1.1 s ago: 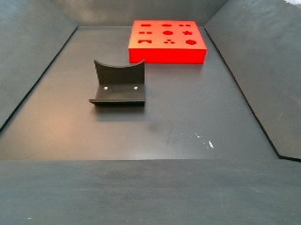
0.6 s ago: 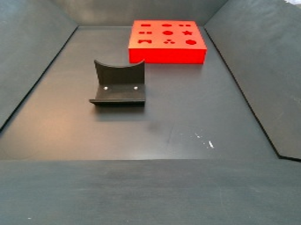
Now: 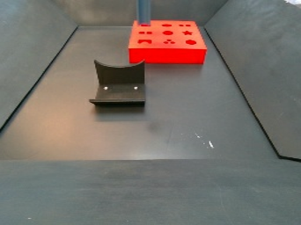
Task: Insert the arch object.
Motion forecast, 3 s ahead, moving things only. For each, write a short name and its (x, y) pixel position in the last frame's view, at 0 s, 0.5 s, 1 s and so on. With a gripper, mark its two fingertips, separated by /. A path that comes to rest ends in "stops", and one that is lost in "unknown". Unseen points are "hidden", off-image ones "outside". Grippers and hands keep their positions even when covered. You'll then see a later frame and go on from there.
blue-gray arch peg: (143, 6) (146, 19) (145, 23) (145, 28) (145, 33) (145, 37) (146, 40)
robot gripper: (135, 1)/(152, 1) (138, 15)/(155, 15) (136, 19)/(153, 18) (136, 23)/(153, 23) (137, 28)/(153, 28) (137, 33)/(153, 32) (138, 35)/(154, 35)

